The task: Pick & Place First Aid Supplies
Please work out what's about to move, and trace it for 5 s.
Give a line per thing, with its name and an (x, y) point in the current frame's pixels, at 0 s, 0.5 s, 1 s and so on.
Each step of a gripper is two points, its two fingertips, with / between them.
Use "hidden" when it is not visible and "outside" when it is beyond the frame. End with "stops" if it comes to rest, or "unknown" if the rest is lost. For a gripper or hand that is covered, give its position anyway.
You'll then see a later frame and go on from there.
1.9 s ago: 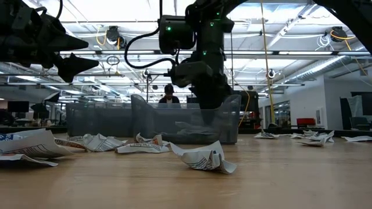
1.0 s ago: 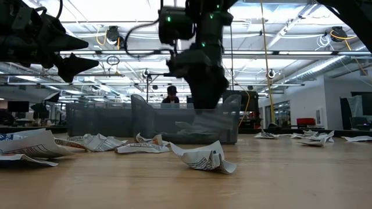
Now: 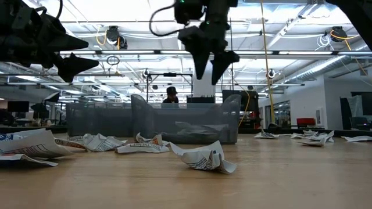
small white paper scrap: (285, 135) (285, 135) (285, 135) (285, 135) (285, 135) (285, 135) (282, 124) (267, 111) (251, 99) (242, 87) (230, 82)
robot's right gripper: (200, 80)/(213, 84) (240, 89)/(253, 89) (268, 98)/(282, 96) (280, 111)/(295, 108) (286, 129)/(301, 127) (287, 130)/(292, 129) (286, 117)/(286, 117) (283, 96)/(283, 96) (256, 92)/(256, 92) (251, 85)/(251, 85) (248, 85)/(248, 85)

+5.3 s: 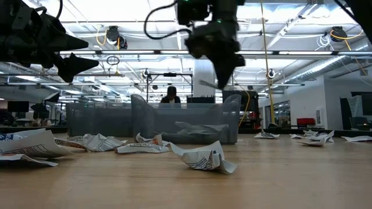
small white paper scrap: (211, 85) (191, 89) (201, 121) (205, 123) (209, 125) stops
folded printed paper scrap: (299, 136) (299, 136) (299, 136) (299, 136) (299, 136) (299, 136) (299, 136) (299, 136) (299, 136) (298, 136) (295, 130)
robot's right gripper: (225, 87)/(225, 87) (204, 91)/(204, 91) (204, 121)/(204, 121) (203, 119)/(208, 120) (192, 88)/(207, 93) (203, 87)/(220, 89) (248, 92)/(266, 92) (283, 98)/(303, 97) (283, 119)/(303, 118) (289, 130)/(303, 130) (296, 129)/(297, 129)

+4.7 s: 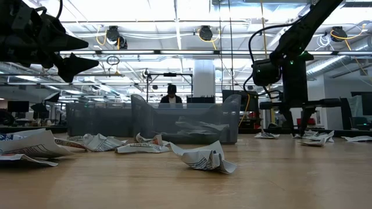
folded printed paper scrap: (298, 136) (294, 125) (284, 99) (259, 96) (230, 92) (216, 82) (213, 83) (201, 110) (190, 127) stops
robot's right gripper: (294, 130)/(299, 130) (294, 120)/(294, 120) (284, 93)/(284, 93) (263, 90)/(263, 90) (227, 89)/(227, 89) (221, 79)/(221, 79) (215, 77)/(215, 77) (202, 113)/(202, 113) (196, 129)/(197, 129) (200, 105)/(202, 107) (224, 49)/(222, 57)

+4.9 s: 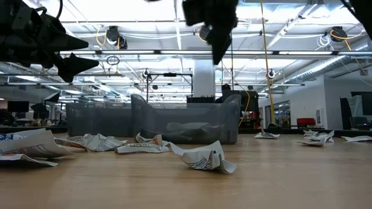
large tan wrapped bandage: hidden hidden hidden hidden hidden hidden (370, 118) (366, 69) (350, 42) (292, 56) (220, 71)
robot's right gripper: (218, 57)/(216, 65) (251, 36)/(248, 47) (356, 20)/(335, 38) outside outside outside outside (371, 58)/(371, 58) (361, 35)/(361, 35) (286, 62)/(286, 62) (224, 72)/(224, 72)

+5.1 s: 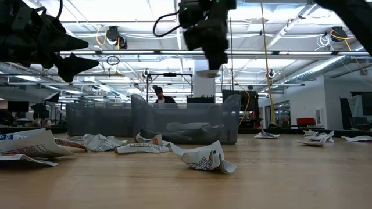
large tan wrapped bandage: (208, 74) (192, 101) hidden hidden hidden hidden hidden hidden hidden hidden hidden
robot's right gripper: (214, 75)/(214, 75) (198, 101)/(198, 101) (191, 118)/(191, 118) (193, 116)/(195, 116) (199, 96)/(203, 97) (214, 76)/(221, 80) (306, 55)/(300, 66) outside outside outside outside

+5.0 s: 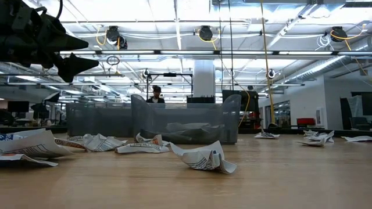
small wrapped bandage strip: hidden hidden hidden hidden (323, 78) (282, 90) (265, 94) (230, 93) hidden hidden hidden
robot's right gripper: outside outside outside outside (342, 70)/(342, 70) (277, 85)/(277, 85) (269, 90)/(269, 90) (232, 89)/(232, 89) (209, 96)/(209, 96) (193, 110)/(193, 110) (186, 109)/(191, 109)

